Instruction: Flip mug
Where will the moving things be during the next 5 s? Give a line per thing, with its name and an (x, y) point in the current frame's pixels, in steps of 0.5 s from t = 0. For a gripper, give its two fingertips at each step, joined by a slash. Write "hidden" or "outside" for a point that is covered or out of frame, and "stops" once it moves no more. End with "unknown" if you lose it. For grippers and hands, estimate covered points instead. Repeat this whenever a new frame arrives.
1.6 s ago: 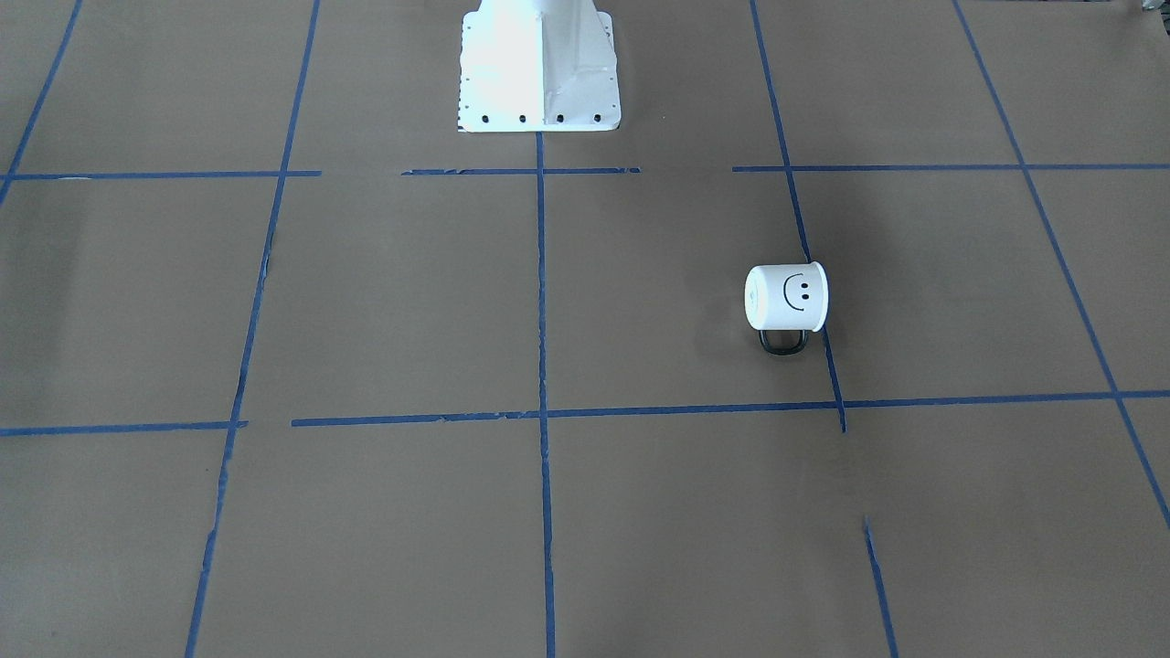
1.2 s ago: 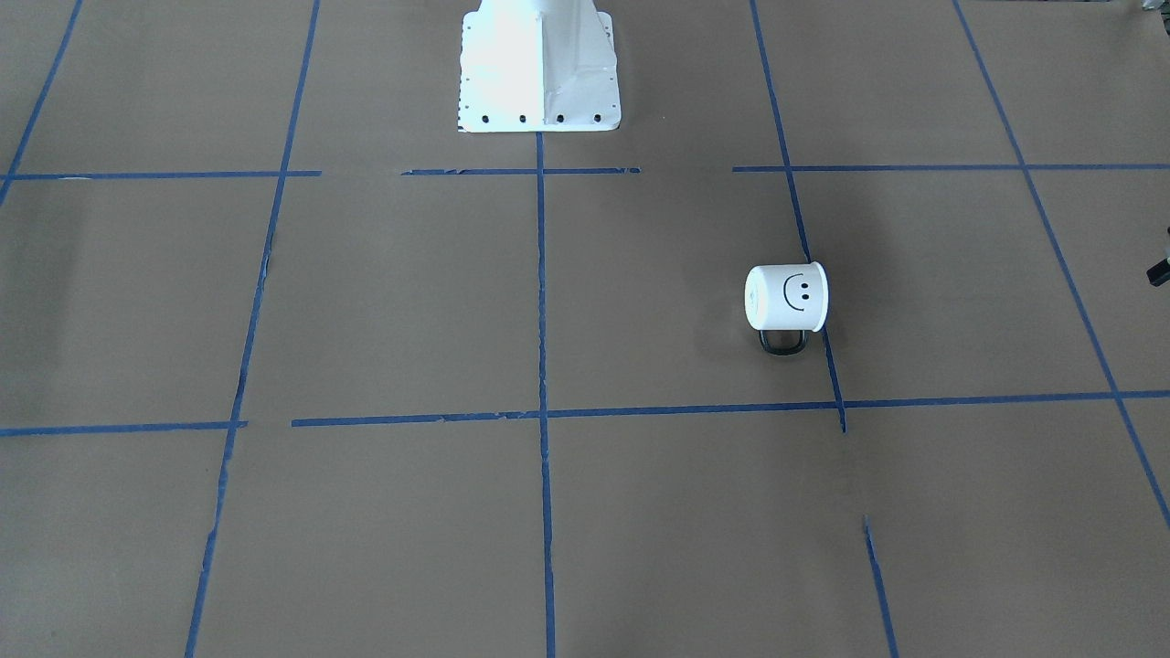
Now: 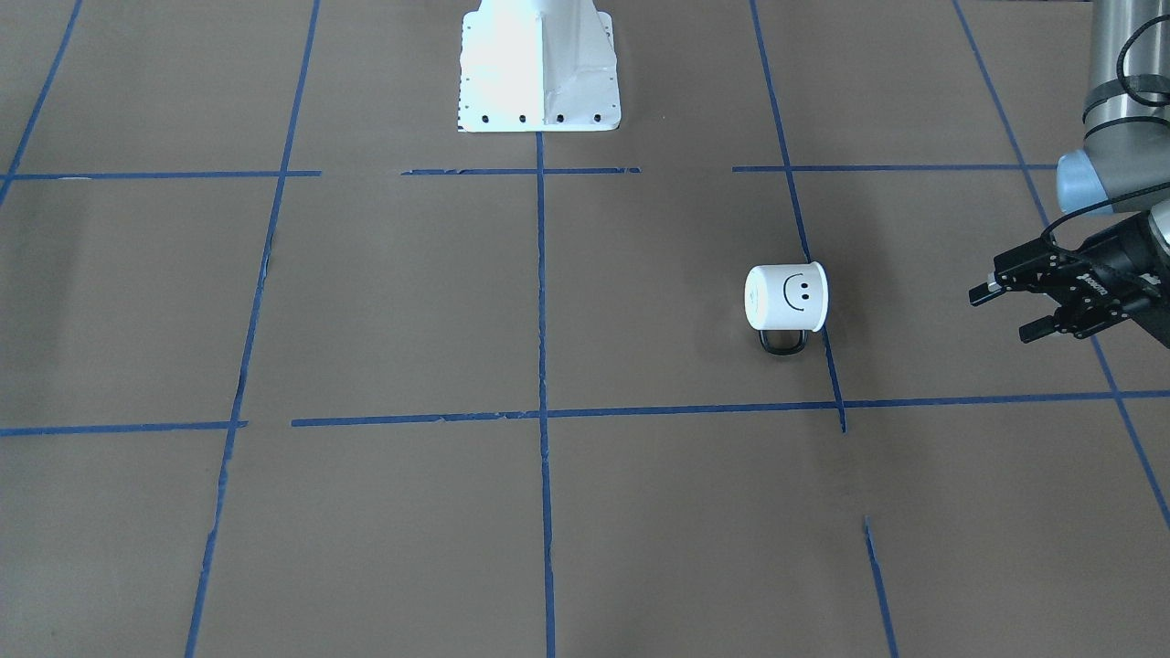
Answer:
robot's left gripper: (1019, 336)/(972, 301) (1008, 326)/(965, 292) (994, 315)/(957, 280) (985, 314)/(950, 278) (915, 306)/(889, 274) (883, 303)/(864, 275) (844, 300)/(828, 275) (816, 297)/(801, 273) (802, 296)/(787, 272) (783, 288)/(780, 284) (769, 273)/(767, 272)

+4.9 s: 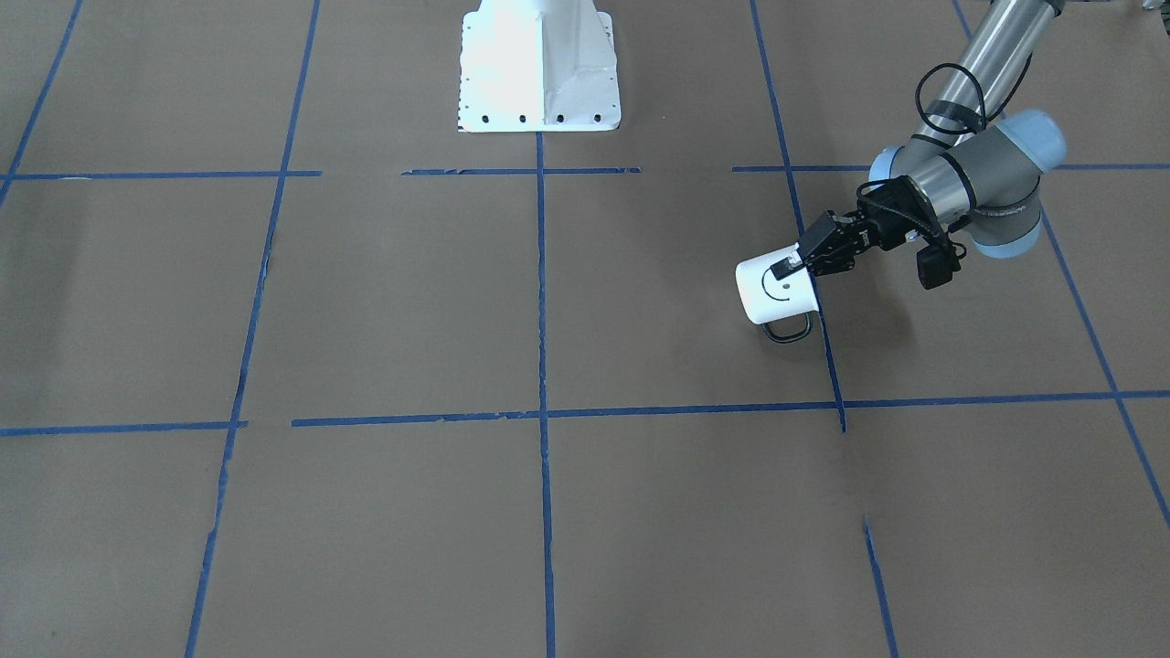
white smiley mug with black handle: (777, 291) (745, 284) (699, 286) (641, 292) (587, 293) (539, 291) (535, 294) (539, 297) stops
robot's left gripper: (773, 278)/(772, 276) (740, 270)/(739, 268) (689, 274)/(687, 273) (622, 285)/(619, 285) (547, 277)/(543, 277) (502, 289)/(498, 289) (502, 296)/(498, 295) (512, 303)/(509, 302) (534, 303)/(501, 302) (538, 285)/(471, 281) (559, 275)/(488, 259)

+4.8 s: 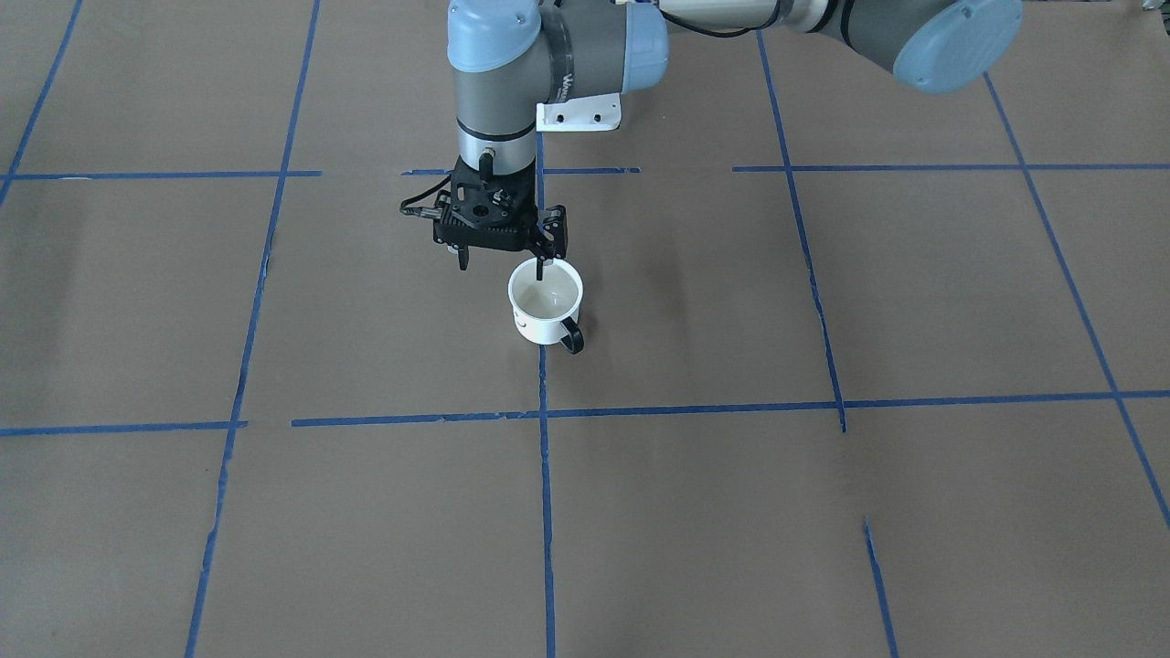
robot's left gripper: (538, 277)/(469, 268) (613, 285)/(539, 264) (725, 308)/(647, 284) (904, 327)/(824, 306) (1127, 321)/(1038, 306) outside/(1167, 279) outside outside outside outside outside

